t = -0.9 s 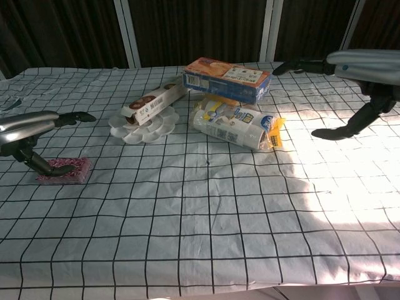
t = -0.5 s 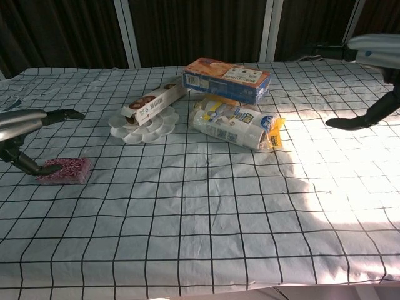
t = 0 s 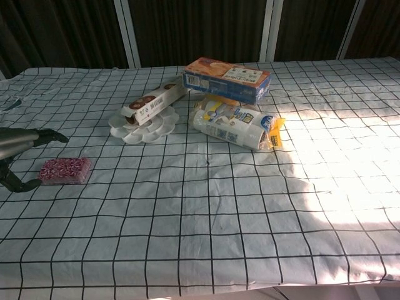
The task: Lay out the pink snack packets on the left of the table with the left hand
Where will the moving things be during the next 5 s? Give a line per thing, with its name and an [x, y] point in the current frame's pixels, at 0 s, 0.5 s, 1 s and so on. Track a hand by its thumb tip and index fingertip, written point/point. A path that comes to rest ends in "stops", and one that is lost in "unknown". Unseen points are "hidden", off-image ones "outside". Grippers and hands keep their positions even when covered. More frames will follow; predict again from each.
pink snack packet: [64, 168] [64, 168] [64, 169] [64, 170] [62, 171] [37, 151] [9, 161] [15, 168] stops
left robot hand: [42, 181]/[68, 141] [43, 181]/[65, 147] [48, 184]/[67, 155] [51, 185]/[67, 160] [50, 183]/[66, 161] [28, 165]/[42, 140] [0, 176]/[14, 152] [11, 178]/[31, 135] [39, 184]/[63, 142] [50, 189]/[69, 159] [53, 187]/[69, 162]

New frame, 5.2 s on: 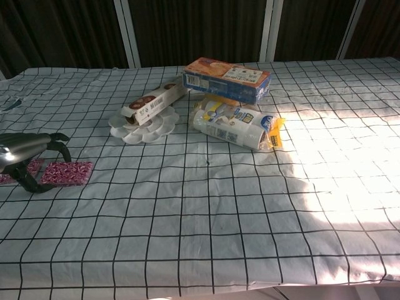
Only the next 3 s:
pink snack packet: [66, 173] [68, 173] [65, 168] [57, 158] [9, 191] [5, 203] [5, 203]
left robot hand: [54, 186]/[69, 162] [56, 185]/[71, 162] [53, 181]/[67, 157] [46, 174]/[60, 148] [0, 203]/[10, 178] outside outside

